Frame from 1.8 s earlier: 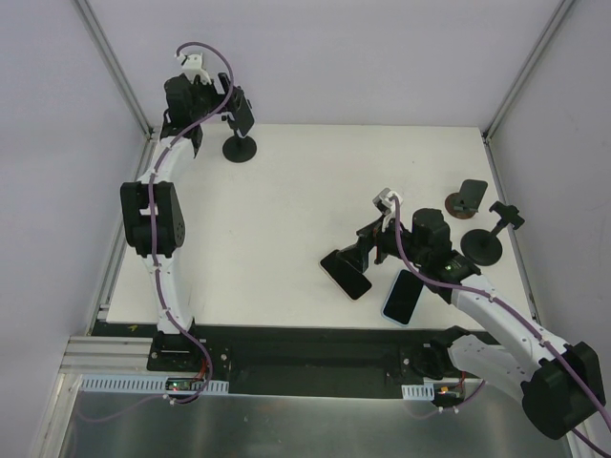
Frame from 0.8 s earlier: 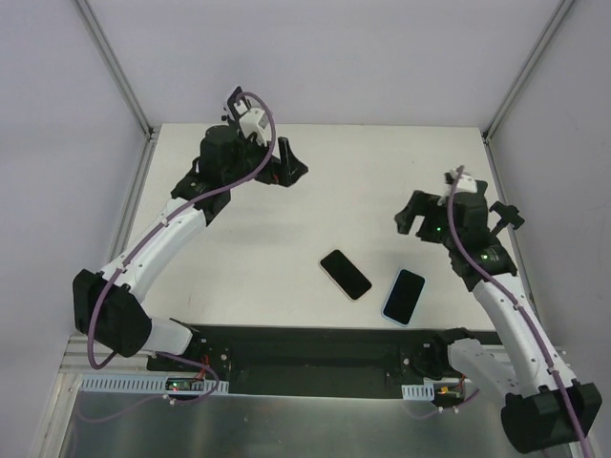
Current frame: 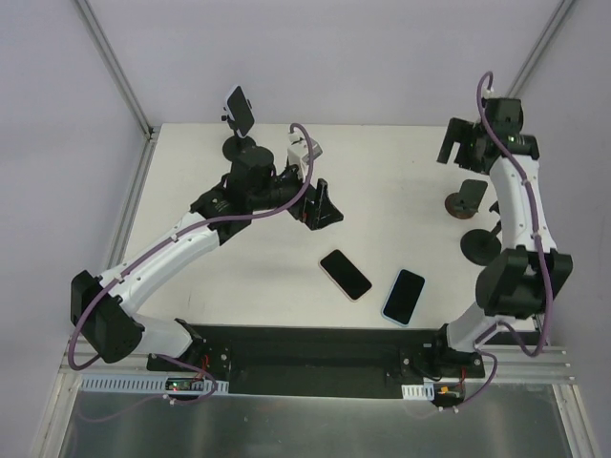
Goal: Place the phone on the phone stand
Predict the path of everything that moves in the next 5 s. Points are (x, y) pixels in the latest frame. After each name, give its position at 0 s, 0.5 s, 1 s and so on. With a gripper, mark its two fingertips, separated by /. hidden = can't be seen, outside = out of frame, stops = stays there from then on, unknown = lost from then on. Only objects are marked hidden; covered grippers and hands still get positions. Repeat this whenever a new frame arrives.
grey phone stand with round brown base: (466, 199) (466, 199) (466, 199) (464, 199) (457, 197) (449, 196) (367, 208) (309, 228) stops
robot's left gripper: (324, 196)/(344, 216) (329, 201)/(348, 223) (334, 209)/(352, 230) (335, 210)/(352, 231) (335, 210)/(352, 231) (336, 213)/(352, 232) (286, 173)/(305, 183) (248, 148)/(271, 154) (247, 167)/(272, 172) (291, 184)/(312, 191) (291, 188)/(311, 197)
robot's right gripper: (443, 161)/(477, 169) (456, 173)/(489, 178) (455, 188)/(488, 192) (458, 185)/(490, 189) (464, 184)/(485, 186) (451, 181)/(473, 184) (355, 194)/(374, 189) (305, 219)/(323, 208) (301, 218)/(327, 202) (330, 236)/(354, 228) (339, 228)/(365, 221)

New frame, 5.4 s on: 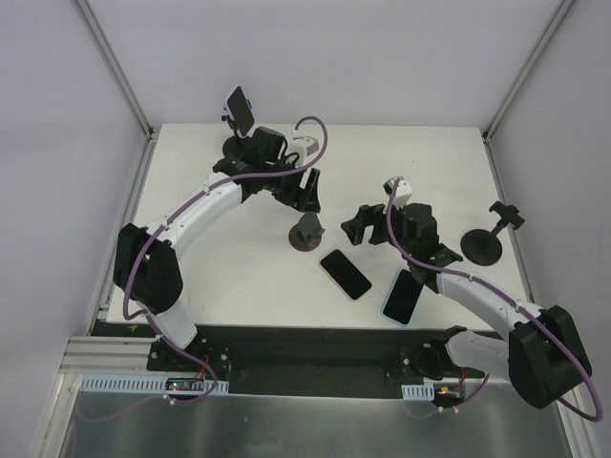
grey phone stand with round brown base: (306, 231) (306, 231) (305, 230) (271, 209) (224, 179) stops
robot's left gripper: (303, 199)/(320, 209) (304, 214)/(316, 220) (306, 219)/(308, 221) (284, 204)/(285, 205) (219, 155)/(220, 155) (228, 166)/(229, 166) (220, 163)/(232, 162) (209, 168)/(237, 160) (259, 170)/(285, 173) (271, 182)/(295, 184) (271, 180)/(295, 182)
robot's right gripper: (343, 223)/(369, 217) (344, 223)/(371, 216) (345, 222)/(371, 215) (345, 223)/(372, 216) (347, 222)/(373, 215) (347, 222)/(373, 215) (347, 222)/(373, 215) (344, 227)/(370, 221) (328, 270)/(354, 259) (341, 289)/(367, 273) (339, 292)/(363, 273)

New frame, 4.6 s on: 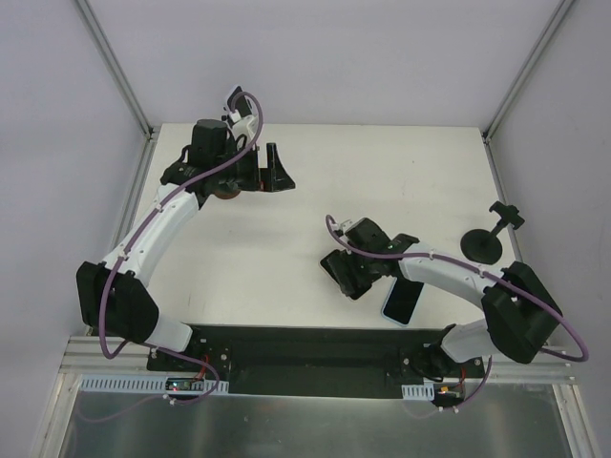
black phone with cream edge: (346, 274) (346, 274) (344, 271) (344, 269) (345, 267) (345, 267) (342, 266) (349, 270) (356, 259) (353, 254) (347, 254)
robot's left gripper: (271, 182)/(295, 184) (271, 180)/(295, 182) (273, 181)/(296, 183) (276, 185)/(298, 187) (278, 187)/(300, 188) (278, 186)/(300, 187) (278, 186)/(300, 187) (282, 188)/(302, 188) (322, 225)/(336, 223) (345, 251)/(353, 251) (347, 251)/(350, 251)
robot's right gripper: (343, 289)/(369, 274) (338, 292)/(363, 273) (338, 286)/(356, 272) (347, 273)/(347, 273) (336, 276)/(363, 260) (334, 281)/(360, 266) (330, 277)/(356, 264) (338, 277)/(357, 266) (352, 269)/(371, 256) (352, 275)/(370, 260) (346, 274)/(364, 258)

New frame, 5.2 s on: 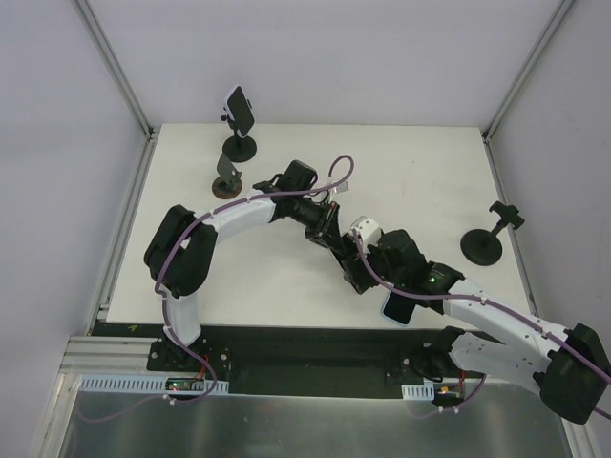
black phone with cream edge: (346, 253) (310, 216) (236, 166) (228, 161) stops
robot's left gripper: (344, 251)/(346, 251) (306, 214)/(308, 215) (227, 160)/(230, 161) (219, 154)/(221, 155) (222, 159)/(225, 159) (219, 158)/(223, 158) (204, 157)/(234, 157) (225, 158)/(258, 161) (287, 198)/(313, 210) (301, 201)/(325, 214) (307, 203)/(329, 216)
robot's right gripper: (345, 275)/(364, 257) (340, 245)/(367, 225) (340, 245)/(367, 231) (341, 246)/(368, 231) (341, 245)/(368, 231) (341, 246)/(368, 232) (341, 246)/(368, 232) (341, 247)/(368, 232) (381, 227)/(416, 220) (482, 219)/(515, 242) (494, 211)/(527, 234)

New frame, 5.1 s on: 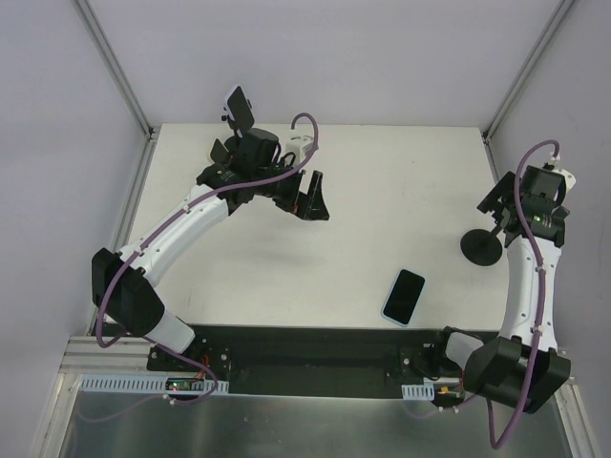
black clamp phone stand: (489, 237) (489, 237) (489, 237) (484, 235) (449, 232) (368, 248) (346, 244) (337, 240) stops
robot's left gripper: (308, 203)/(330, 216) (311, 205)/(332, 217) (311, 206)/(331, 218) (310, 205)/(331, 218) (304, 201)/(327, 214) (291, 192)/(317, 206) (282, 189)/(310, 202) (282, 189)/(310, 202) (283, 190)/(311, 203) (289, 193)/(315, 207) (291, 194)/(316, 208)
robot's right gripper: (492, 207)/(525, 230) (495, 203)/(528, 226) (496, 203)/(527, 224) (494, 206)/(521, 223) (447, 196)/(477, 203) (359, 220)/(389, 221) (333, 219)/(363, 219) (319, 218)/(355, 213) (385, 229)/(423, 232) (391, 285)/(422, 299) (389, 294)/(420, 308)

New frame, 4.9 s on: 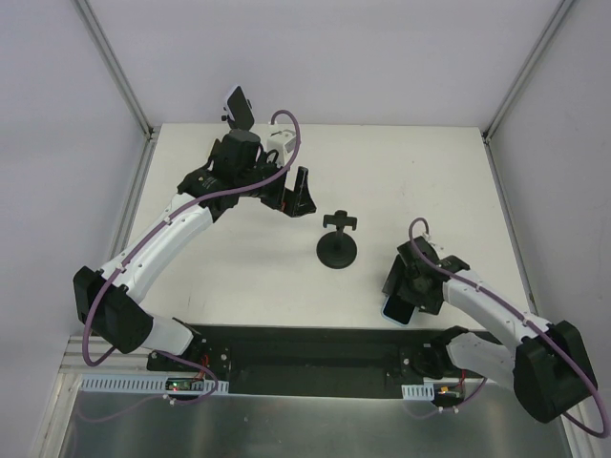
phone in light blue case: (404, 296) (401, 296) (401, 291) (396, 250) (370, 243) (370, 237) (361, 235) (357, 238) (349, 257) (346, 262) (350, 255)
robot's left gripper: (291, 194)/(316, 208) (292, 194)/(317, 207) (294, 194)/(318, 208) (325, 206)/(341, 230) (351, 213)/(369, 227) (360, 217)/(371, 223) (365, 220)/(368, 222) (362, 223)/(364, 225) (354, 243)/(354, 246) (355, 246)/(354, 251) (365, 236)/(364, 241)
robot's right gripper: (389, 294)/(420, 308) (388, 293)/(412, 304) (387, 289)/(412, 297) (383, 255)/(407, 251) (360, 253)/(382, 239) (358, 248)/(383, 233) (353, 247)/(379, 230) (351, 254)/(384, 232) (352, 278)/(371, 257) (336, 277)/(337, 275) (337, 267)/(338, 265)

